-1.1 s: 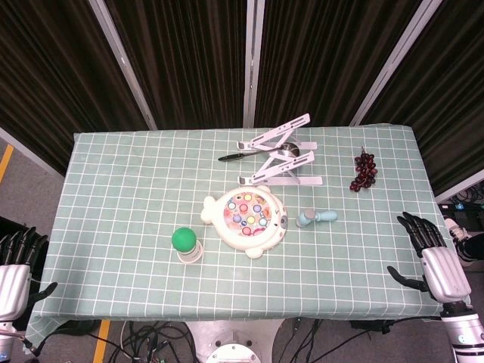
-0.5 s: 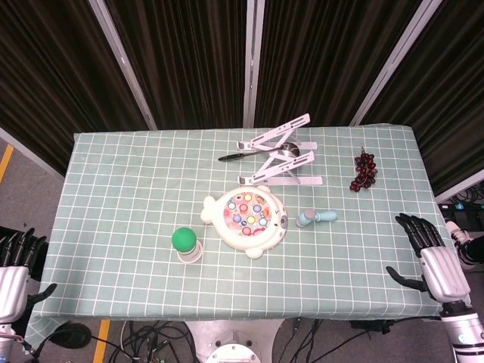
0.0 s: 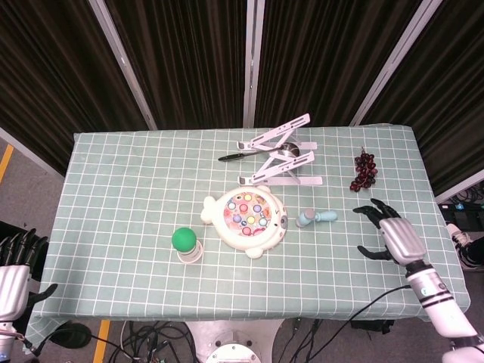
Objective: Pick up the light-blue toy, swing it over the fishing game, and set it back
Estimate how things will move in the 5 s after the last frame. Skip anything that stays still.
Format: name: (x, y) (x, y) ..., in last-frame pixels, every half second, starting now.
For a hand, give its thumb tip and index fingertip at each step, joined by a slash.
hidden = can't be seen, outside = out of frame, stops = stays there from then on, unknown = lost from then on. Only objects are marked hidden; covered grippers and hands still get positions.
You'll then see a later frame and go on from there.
light-blue toy hammer: (315, 217) (315, 217) (315, 217) (315, 217) (315, 217) (314, 218) (314, 216) (311, 216) (295, 217) (274, 216) (269, 213)
right robot hand: (358, 247)/(353, 210) (325, 226)/(318, 203) (315, 224)/(310, 207) (313, 224)/(310, 210) (312, 222)/(311, 210) (311, 221)/(311, 210) (311, 219)/(310, 209) (308, 219)/(307, 209) (293, 221)/(290, 209) (272, 219)/(267, 208) (268, 217)/(263, 205)

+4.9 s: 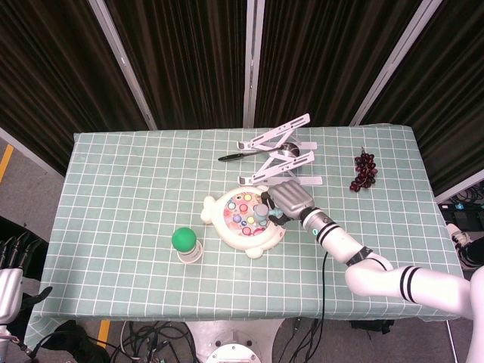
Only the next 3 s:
light-blue toy hammer: (271, 213) (264, 216) (286, 211) (314, 214) (317, 221) stops
right robot hand: (269, 216)/(264, 204) (262, 220)/(257, 208) (282, 215)/(279, 203) (309, 217)/(308, 205) (313, 224)/(312, 213) (313, 220)/(307, 208) (315, 231)/(304, 209)

